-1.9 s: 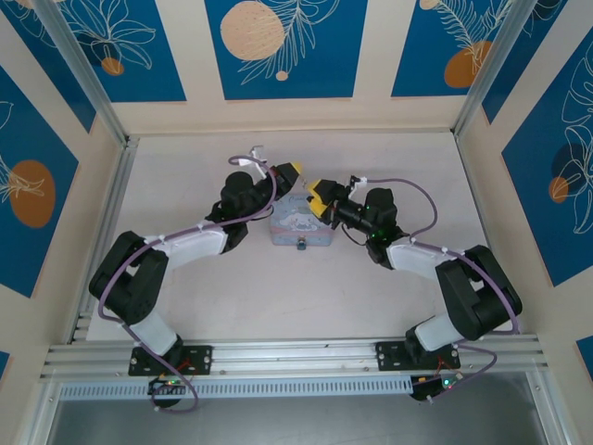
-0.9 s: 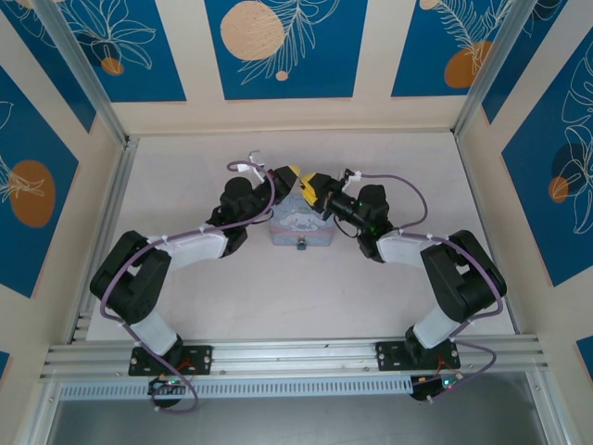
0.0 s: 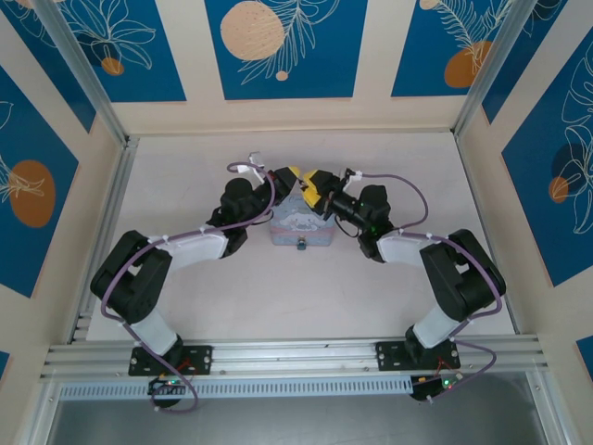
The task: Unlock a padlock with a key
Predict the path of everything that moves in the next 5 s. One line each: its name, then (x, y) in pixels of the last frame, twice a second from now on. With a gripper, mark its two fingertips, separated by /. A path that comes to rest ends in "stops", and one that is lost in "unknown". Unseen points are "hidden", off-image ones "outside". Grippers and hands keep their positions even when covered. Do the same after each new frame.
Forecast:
robot's right gripper: (313, 168)/(310, 179) (330, 160)/(330, 170) (315, 166)/(316, 174) (308, 168)/(308, 175) (307, 171)/(307, 177) stops

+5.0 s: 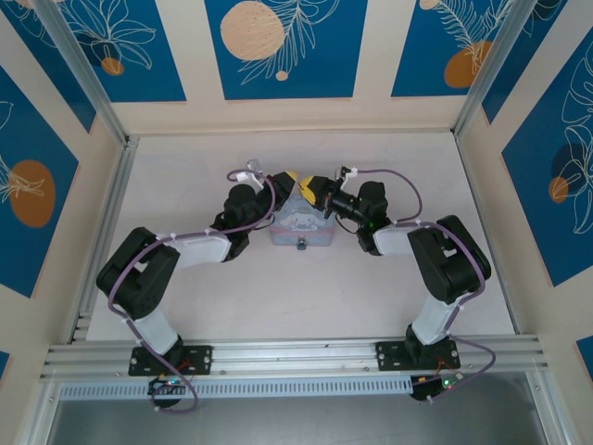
light blue tin box: (302, 220) (302, 220) (302, 220) (302, 220) (302, 220) (304, 219) (307, 215) (311, 209) (312, 209) (314, 209) (318, 209)
small silver keys on ring: (298, 185) (298, 185) (305, 196) (310, 202) (316, 209) (317, 210) (320, 206) (323, 204) stops
robot's left gripper: (291, 172)/(291, 172) (290, 171)/(290, 171) (275, 177)/(286, 165) (266, 207)/(287, 198) (269, 245)/(292, 245) (282, 248)/(305, 254) (293, 237)/(316, 244) (303, 232)/(325, 238) (310, 232)/(328, 234) (311, 231)/(325, 231) (315, 230)/(328, 229)
robot's right gripper: (308, 174)/(307, 177) (308, 175)/(308, 175) (315, 187)/(315, 187) (321, 194)/(322, 194) (327, 200)/(327, 201) (327, 202)/(327, 203) (330, 198)/(330, 198) (334, 196)/(334, 197) stops

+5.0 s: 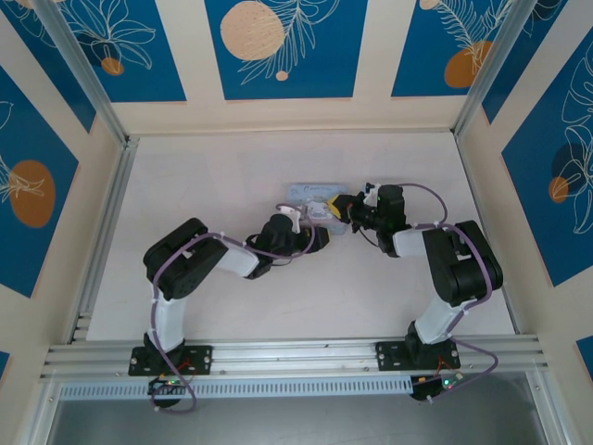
light blue tin box: (318, 209) (318, 209) (318, 209) (319, 209) (320, 209) (321, 209) (322, 209) (325, 207) (328, 204) (331, 202) (335, 200)
small padlock: hidden hidden hidden hidden hidden hidden hidden (330, 229) (332, 222) (334, 216) (337, 216)
small silver keys on ring: (325, 204) (326, 204) (327, 204) (329, 205) (334, 208) (342, 214) (349, 224) (352, 242) (350, 242) (349, 238) (351, 234)
robot's left gripper: (315, 230)/(328, 229) (318, 232)/(331, 231) (320, 231)/(332, 230) (321, 231)/(328, 230) (326, 231)/(330, 230) (328, 231)/(329, 231) (327, 233)/(328, 233) (329, 231)/(330, 230) (332, 219)/(333, 219) stops
robot's right gripper: (336, 197)/(336, 197) (337, 196)/(337, 197) (338, 195)/(338, 196) (338, 196)/(338, 197) (339, 197)/(339, 198) (350, 192)/(350, 192) (359, 219)/(359, 219) (362, 238)/(362, 238) (361, 237)/(361, 237) (360, 233)/(360, 233) (360, 229)/(360, 230)

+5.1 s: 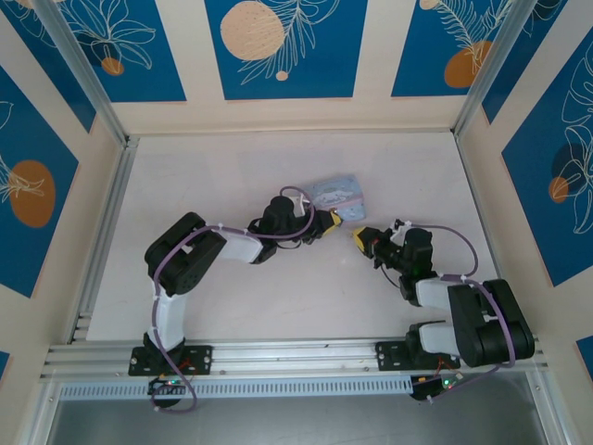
light blue tin box: (335, 200) (336, 200) (336, 199) (336, 199) (335, 198) (332, 194) (329, 192) stops
small padlock: (337, 216) (338, 214) (338, 214) (339, 214) (337, 214) (334, 211) (331, 208) stops
small silver keys on ring: (351, 234) (352, 232) (348, 230) (348, 227) (346, 225) (343, 221) (341, 217) (339, 214) stops
robot's right gripper: (362, 227)/(362, 228) (364, 224)/(364, 225) (361, 223)/(361, 223) (361, 219)/(361, 219) (359, 218)/(359, 219) (355, 215)/(355, 215) (353, 212)/(353, 213) (351, 208)/(351, 208) stops

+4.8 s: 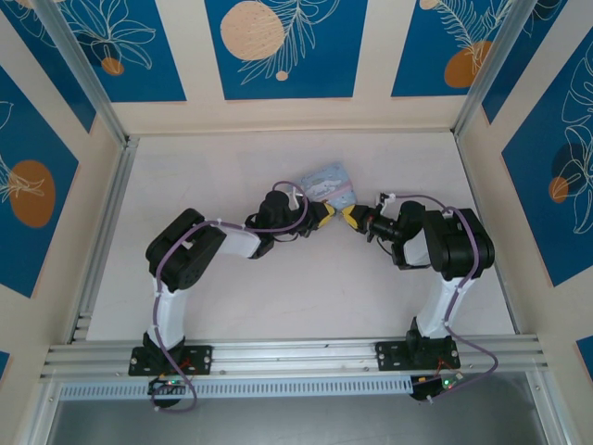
light blue tin box: (327, 190) (325, 188) (324, 187) (322, 188) (319, 188) (316, 189) (313, 191) (312, 193) (317, 197) (319, 200) (319, 202)
small padlock: (331, 208) (329, 206) (329, 205) (326, 204) (324, 204) (322, 205) (320, 208) (319, 209) (322, 216) (322, 220) (324, 220)
small silver keys on ring: (338, 212) (337, 210) (337, 208) (334, 208) (330, 208) (328, 209) (326, 211) (324, 213) (327, 222) (327, 227) (328, 227)
robot's left gripper: (332, 208)/(332, 208) (331, 207)/(331, 206) (331, 205)/(332, 205) (328, 205)/(329, 204) (326, 206)/(326, 205) (324, 206)/(325, 206) (322, 210)/(322, 209) (321, 211)/(321, 211) (322, 218)/(323, 217) stops
robot's right gripper: (348, 206)/(348, 206) (346, 203)/(346, 203) (345, 200)/(345, 200) (343, 198)/(343, 199) (338, 202)/(338, 202) (335, 201)/(335, 201) (332, 204)/(332, 204) (330, 204)/(330, 208) (333, 208)/(334, 225) (336, 213)/(347, 221) (339, 232)/(350, 232)

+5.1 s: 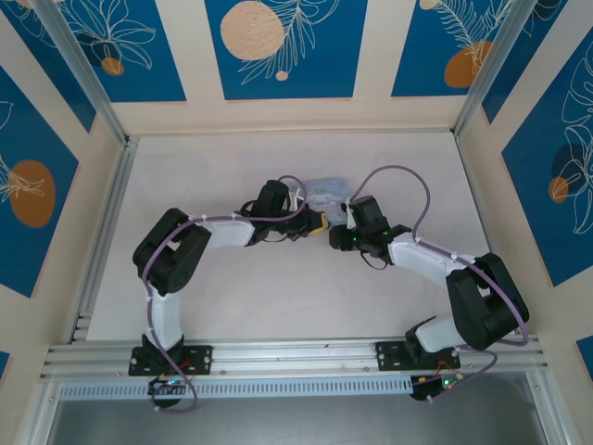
light blue tin box: (320, 202) (320, 202) (320, 201) (322, 202) (324, 205) (325, 206) (326, 207) (325, 206) (328, 206) stops
robot's right gripper: (340, 232)/(351, 232) (337, 230)/(347, 229) (340, 227)/(344, 226) (342, 224)/(350, 224) (343, 231)/(355, 229) (341, 231)/(351, 229) (340, 228)/(349, 226) (341, 225)/(343, 224) (342, 224)/(344, 224) (343, 217)/(349, 220) (352, 207)/(358, 211)

